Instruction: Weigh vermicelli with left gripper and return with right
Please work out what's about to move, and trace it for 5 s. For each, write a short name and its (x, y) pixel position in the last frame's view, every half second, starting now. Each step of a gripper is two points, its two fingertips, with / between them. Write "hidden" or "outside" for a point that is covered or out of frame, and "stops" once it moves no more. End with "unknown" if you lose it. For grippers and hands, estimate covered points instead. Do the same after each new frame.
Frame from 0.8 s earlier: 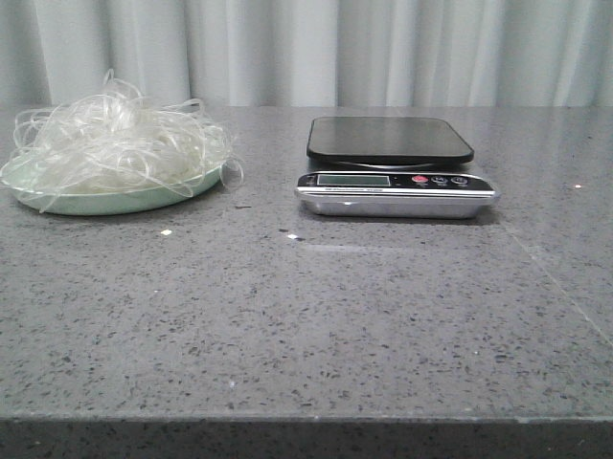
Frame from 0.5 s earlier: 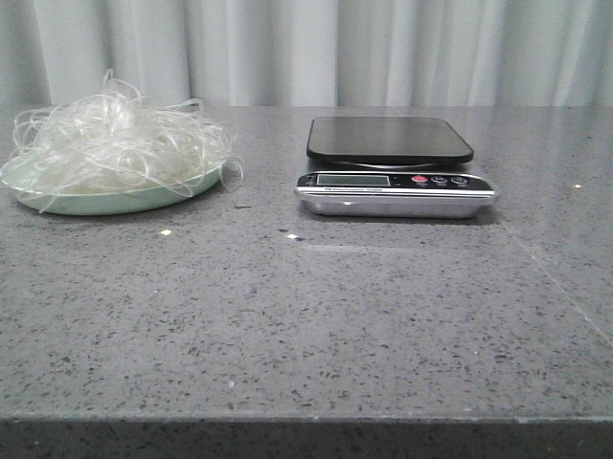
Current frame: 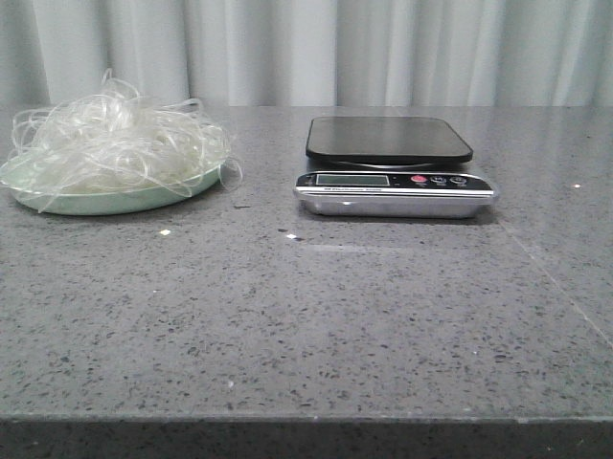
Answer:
white vermicelli bundle: (123, 147) (123, 147) (123, 147) (123, 147) (122, 149) (121, 152) (167, 47) (297, 21) (383, 78) (390, 108) (390, 108)
left gripper: outside outside outside outside outside (63, 131)/(164, 153) outside outside (347, 69)/(415, 84) (341, 25)/(425, 25) outside

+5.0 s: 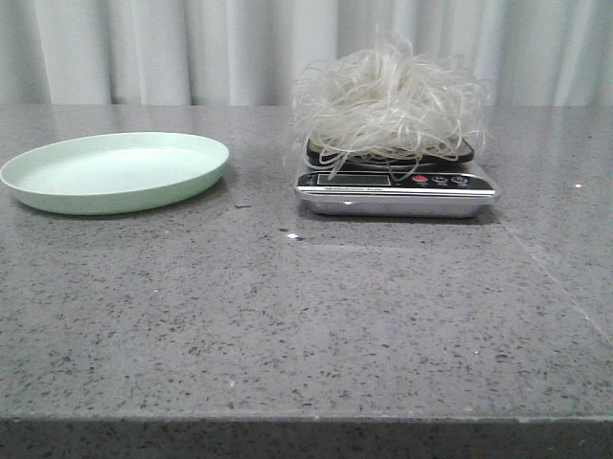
white vermicelli bundle: (390, 108) (390, 108) (390, 108) (390, 108) (390, 108) (390, 108) (390, 108) (390, 108) (389, 111) (387, 113) (357, 23)
right gripper: outside outside outside outside outside outside outside outside (349, 91)/(426, 78) (360, 100)/(414, 85) outside

